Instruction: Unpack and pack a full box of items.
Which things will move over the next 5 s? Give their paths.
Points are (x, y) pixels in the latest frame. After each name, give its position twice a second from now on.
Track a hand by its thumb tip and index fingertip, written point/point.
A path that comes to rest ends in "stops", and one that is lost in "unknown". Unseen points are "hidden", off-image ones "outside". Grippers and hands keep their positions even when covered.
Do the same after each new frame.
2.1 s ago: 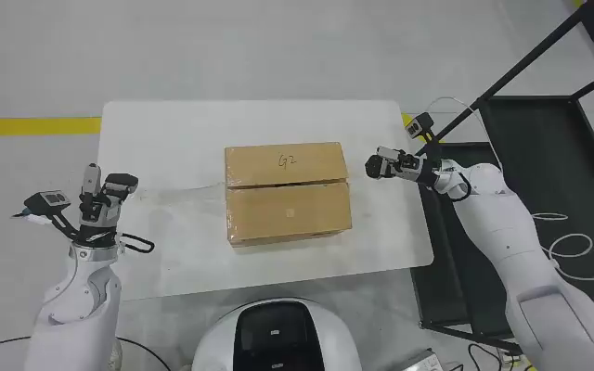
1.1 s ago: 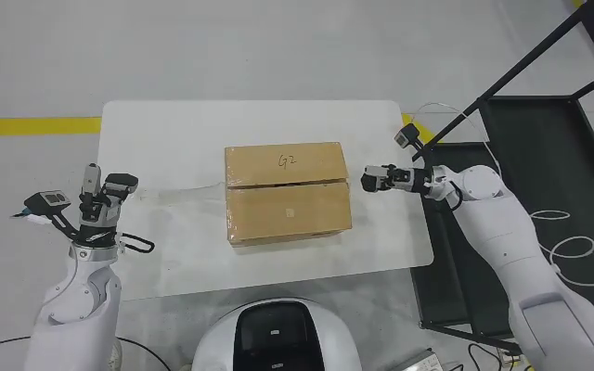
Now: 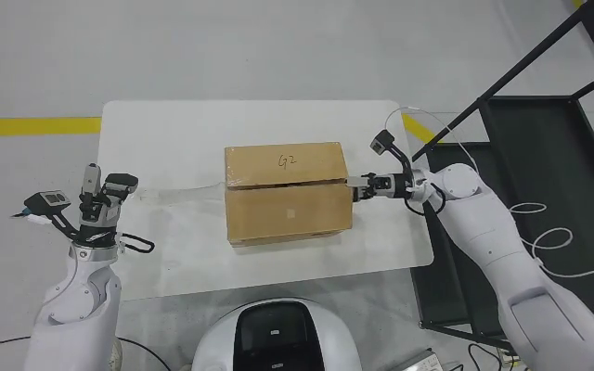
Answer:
brown cardboard box: (288, 194) (289, 194) (287, 202) (284, 210) (285, 211) (284, 208) (284, 206) (285, 212) stops
robot's left gripper: (109, 173) (109, 173) (109, 173) (109, 173) (109, 173) (109, 173) (109, 173) (109, 173) (109, 173) (110, 173) (194, 178)
robot's right gripper: (348, 187) (351, 206) (342, 246) (330, 253) (333, 265) (319, 267) (319, 268) (358, 226) (377, 209) stops

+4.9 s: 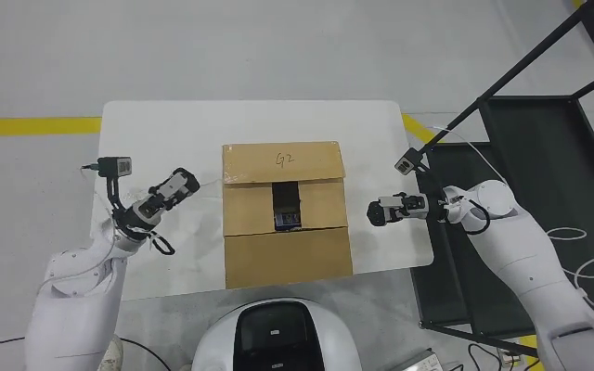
brown cardboard box: (285, 212) (285, 212) (285, 212) (285, 212) (285, 212) (285, 212) (278, 203) (280, 192) (280, 185) stops
robot's left gripper: (185, 178) (217, 184) (217, 187) (230, 185) (236, 185) (235, 188) (235, 136) (242, 95) (243, 86) (247, 90) (254, 87)

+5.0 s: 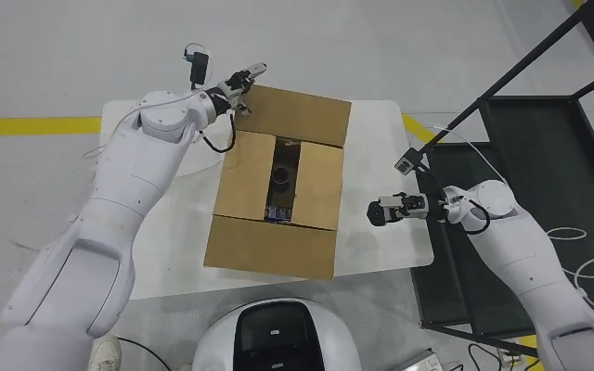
brown cardboard box: (280, 185) (278, 191) (283, 207) (285, 198) stops
robot's left gripper: (254, 87) (252, 104) (249, 120) (243, 97) (224, 110) (187, 154) (189, 167) (193, 158) (183, 162) (168, 158) (148, 153)
robot's right gripper: (377, 209) (377, 209) (377, 209) (377, 209) (345, 210) (309, 205) (309, 205) (284, 208) (265, 215) (233, 223) (199, 233)

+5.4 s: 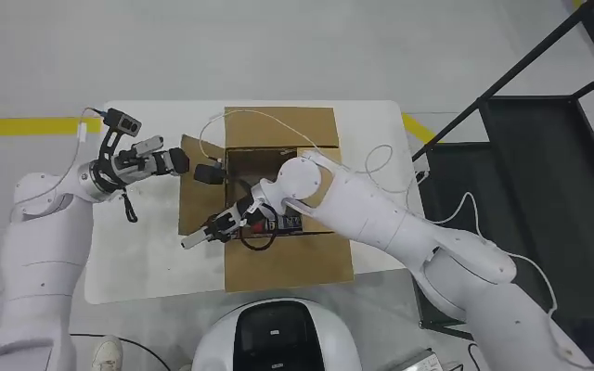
robot's left gripper: (172, 152) (189, 160) (203, 168) (215, 174) (218, 159) (290, 173) (299, 166) (302, 167) (314, 159) (330, 159) (338, 160)
robot's right gripper: (203, 237) (224, 219) (291, 199) (314, 199) (330, 198) (343, 201) (341, 204) (326, 219) (314, 235) (300, 259) (332, 221)

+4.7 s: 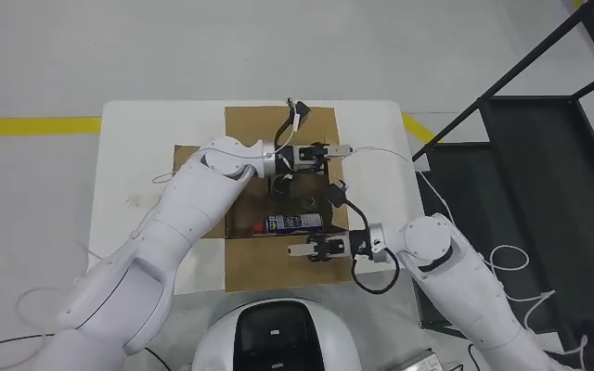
robot's left gripper: (340, 158) (330, 157) (303, 168) (272, 185) (239, 180) (226, 178) (196, 167) (156, 160) stops
robot's right gripper: (302, 250) (346, 212) (374, 184) (366, 167) (352, 178) (343, 192) (325, 180) (299, 181) (299, 181) (292, 184) (274, 187)

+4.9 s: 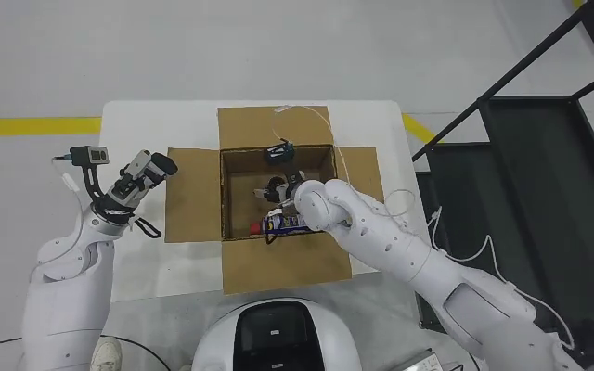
dark metal cylinder: (276, 187) (276, 187) (276, 187) (276, 189) (305, 184) (358, 174) (360, 173) (381, 168) (402, 162) (399, 167) (396, 169)
robot's right gripper: (276, 187) (271, 186) (270, 187) (266, 187) (296, 184) (356, 175) (364, 173) (386, 166) (413, 154) (402, 160) (398, 166)

